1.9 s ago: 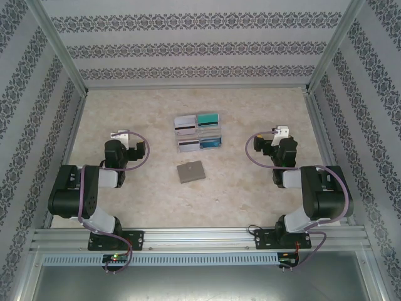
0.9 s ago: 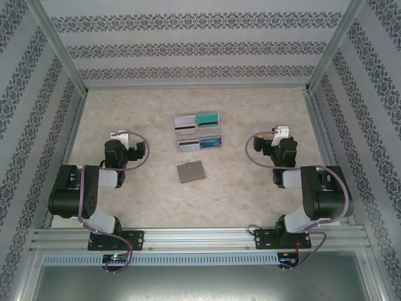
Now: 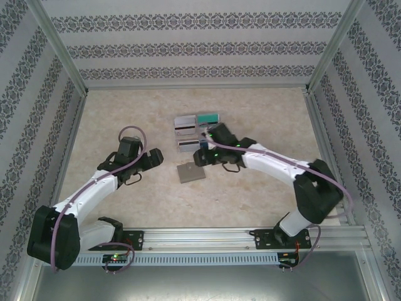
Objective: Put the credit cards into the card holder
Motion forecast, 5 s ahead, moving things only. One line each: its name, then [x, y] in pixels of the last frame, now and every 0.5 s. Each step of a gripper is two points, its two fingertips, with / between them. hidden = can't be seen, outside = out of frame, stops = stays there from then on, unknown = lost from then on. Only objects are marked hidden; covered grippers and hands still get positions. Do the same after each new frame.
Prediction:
grey card holder wallet: [191, 172] [191, 172] [192, 171] [202, 169] [222, 165] [226, 170] [228, 173] stops
robot's left gripper: [140, 164]/[159, 156] [139, 172]/[159, 164] [139, 170]/[158, 162] [146, 165]/[164, 158] [171, 153]/[188, 151] [182, 153]/[196, 151] [194, 152]/[205, 152] [195, 152]/[207, 152] [200, 149]/[212, 149] [188, 154]/[200, 150] [188, 152]/[200, 148]
robot's right gripper: [198, 159]/[211, 156] [186, 166]/[195, 163] [190, 168]/[194, 167] [202, 160]/[203, 160] [220, 173]/[221, 174] [221, 161]/[221, 162] [249, 169]/[249, 171] [249, 154]/[257, 164] [231, 156]/[242, 156] [222, 173]/[229, 173] [224, 169]/[236, 166]

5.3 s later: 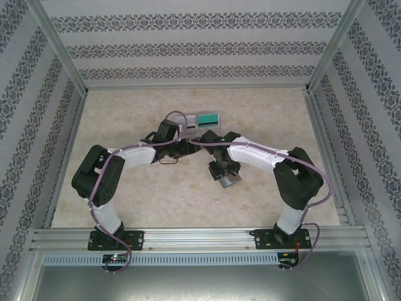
grey card holder wallet: [227, 174] [222, 173] [212, 172] [211, 172] [211, 172] [211, 172] [213, 171] [212, 169] [209, 168] stops
robot's left gripper: [188, 151]/[200, 147] [185, 152]/[197, 148] [179, 163]/[189, 159] [190, 160]/[196, 157] [190, 165]/[197, 161] [192, 169]/[199, 167] [201, 160]/[202, 159] [201, 156]/[201, 156] [197, 159]/[197, 159] stops
robot's right gripper: [219, 176]/[230, 171] [222, 170]/[225, 169] [223, 173]/[226, 174] [222, 173]/[225, 174] [222, 173]/[225, 174] [222, 173]/[224, 174] [221, 173]/[224, 175] [217, 170]/[224, 175] [228, 162]/[237, 167] [202, 166]/[211, 168] [199, 166]/[209, 170]

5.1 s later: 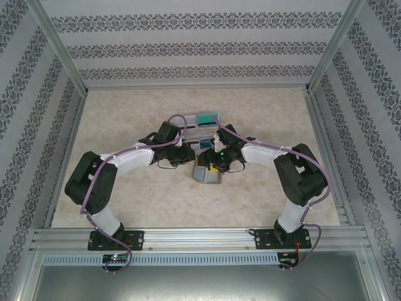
robot's left gripper: [196, 159]/[196, 159] [195, 160]/[195, 160] [193, 158]/[193, 158] [190, 162]/[190, 162] [187, 170]/[187, 170] [185, 171]/[186, 170] [176, 170]/[188, 166] [171, 160]/[182, 156] [165, 138]/[175, 133] [170, 137]/[178, 133] [173, 137]/[181, 133]
robot's right gripper: [198, 166]/[208, 169] [197, 166]/[207, 169] [202, 169]/[212, 171] [210, 168]/[221, 170] [215, 167]/[226, 169] [219, 166]/[230, 168] [223, 157]/[234, 159] [224, 142]/[236, 144] [214, 113]/[224, 108] [205, 124]/[214, 116] [210, 146]/[217, 138]

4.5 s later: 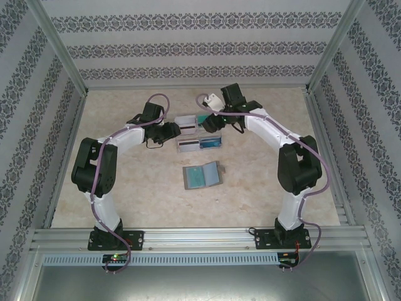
clear card rack with cards: [198, 132] [198, 131] [198, 131] [199, 130] [199, 129] [199, 127] [200, 125] [202, 123] stops
robot's right gripper: [206, 124]/[214, 117] [210, 146]/[217, 138] [209, 141]/[216, 132] [210, 144]/[216, 135] [212, 139]/[217, 133] [212, 138]/[216, 132] [211, 137]/[215, 133] [214, 135]/[217, 132] [215, 132]/[216, 130] [210, 137]/[216, 130] [212, 132]/[217, 126]

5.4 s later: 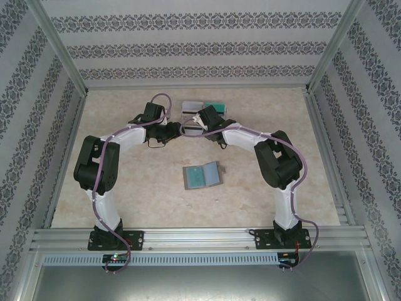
blue credit card: hidden hidden hidden hidden [213, 127] [214, 127] [214, 125] [212, 121] [210, 116] [209, 109] [209, 106]
robot's left gripper: [176, 137]/[183, 133] [176, 137]/[183, 133] [176, 137]/[183, 133] [176, 137]/[183, 133] [178, 136]/[185, 131] [186, 128]/[193, 124] [189, 128]/[196, 124] [191, 124]/[198, 119] [195, 121]/[201, 115] [200, 113]/[204, 107] [206, 108]/[208, 105]
robot's right gripper: [213, 129]/[218, 124] [215, 127]/[215, 126] [215, 126]/[215, 126] [217, 126]/[217, 126] [217, 123]/[217, 123] [217, 122]/[217, 122] [215, 121]/[216, 120] [216, 117]/[216, 117] [215, 114]/[215, 114] [214, 105]/[214, 105] [212, 103]/[212, 103]

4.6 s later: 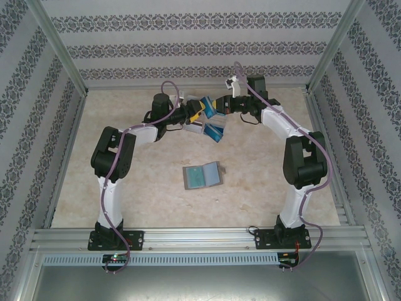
blue credit card: [209, 107] [209, 105] [209, 104] [210, 106] [209, 110] [210, 133] [210, 156] [210, 174] [209, 174] [206, 174] [204, 176]
robot's left gripper: [200, 113]/[205, 107] [206, 108]/[208, 105] [207, 104]/[207, 104] [207, 106]/[208, 106] [207, 107]/[207, 106] [189, 125]/[195, 121] [180, 164]/[188, 161] [180, 173]/[188, 172] stops
robot's right gripper: [213, 104]/[214, 104] [213, 102]/[213, 102] [215, 101]/[217, 101] [214, 101]/[217, 103] [215, 103]/[215, 103] [212, 136]/[212, 136] [212, 172]/[212, 172] [213, 170]/[213, 170] [212, 170]/[213, 170] [210, 169]/[210, 169] [207, 171]/[208, 171]

